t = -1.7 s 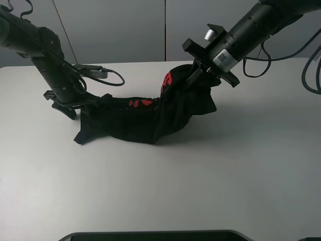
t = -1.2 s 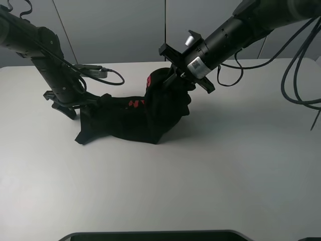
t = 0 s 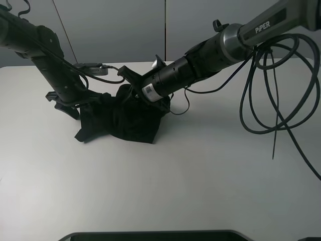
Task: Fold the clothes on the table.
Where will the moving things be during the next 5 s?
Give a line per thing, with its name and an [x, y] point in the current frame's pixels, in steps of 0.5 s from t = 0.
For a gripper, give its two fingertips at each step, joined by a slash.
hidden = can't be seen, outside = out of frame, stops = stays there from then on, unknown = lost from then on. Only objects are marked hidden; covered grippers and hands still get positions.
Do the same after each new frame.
left gripper: [78, 119]/[95, 117] [78, 92]/[98, 91] [78, 65]/[101, 65] [76, 58]/[100, 58] [90, 64]/[113, 66] [114, 72]/[137, 83] [117, 81]/[137, 96] [100, 81]/[121, 95] [94, 78]/[115, 87] [102, 78]/[125, 85] [111, 79]/[134, 88]
right gripper: [120, 103]/[123, 105] [111, 96]/[124, 105] [101, 88]/[123, 101] [116, 78]/[142, 80] [171, 91]/[204, 79] [211, 99]/[247, 90] [221, 101]/[258, 93] [221, 100]/[257, 92] [220, 98]/[257, 90] stops

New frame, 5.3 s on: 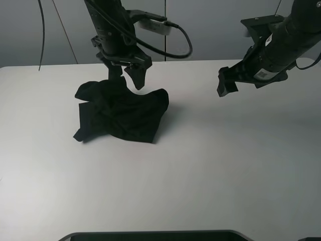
left gripper: [116, 80]/[139, 90] [113, 92]/[132, 105] [97, 98]/[117, 110] [85, 96]/[109, 108] [81, 70]/[109, 81] [53, 67]/[83, 75] [6, 86]/[40, 91] outside outside outside outside
right gripper: [220, 97]/[257, 88] [220, 97]/[257, 89] [223, 100]/[260, 90] [228, 96]/[267, 85] [237, 89]/[279, 77] [256, 95]/[298, 84] [279, 111]/[320, 103] outside outside outside outside

